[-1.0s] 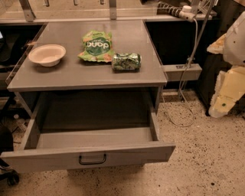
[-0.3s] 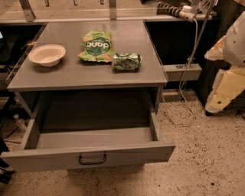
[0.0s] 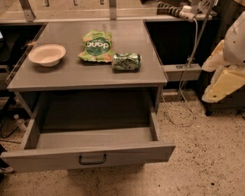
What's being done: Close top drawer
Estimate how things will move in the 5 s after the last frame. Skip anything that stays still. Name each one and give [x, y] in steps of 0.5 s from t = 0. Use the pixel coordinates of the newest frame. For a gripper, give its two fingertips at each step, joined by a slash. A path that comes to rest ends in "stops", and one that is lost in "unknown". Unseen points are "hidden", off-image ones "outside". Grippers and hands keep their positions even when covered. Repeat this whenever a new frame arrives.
robot gripper with yellow fingers: [204, 100]/[203, 68] [204, 87]/[202, 76] [203, 83]/[202, 80] [205, 98]/[204, 93] [202, 121]/[201, 116] [194, 137]/[193, 131] [183, 149]/[182, 144] [169, 157]/[168, 152] [152, 160]/[151, 156] [151, 159]/[150, 155] [147, 158]/[147, 154]

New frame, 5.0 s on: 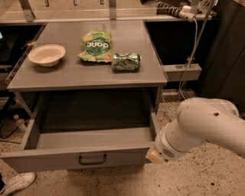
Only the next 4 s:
gray top drawer: [91, 130] [91, 127] [91, 122] [92, 116] [92, 110] [93, 108] stops
robot gripper with yellow fingers: [147, 158]/[147, 154] [143, 153]/[143, 150] [140, 146]/[140, 143] [136, 132]/[136, 129] [131, 117]/[131, 114] [125, 115]/[126, 113] [120, 115]/[121, 113] stops

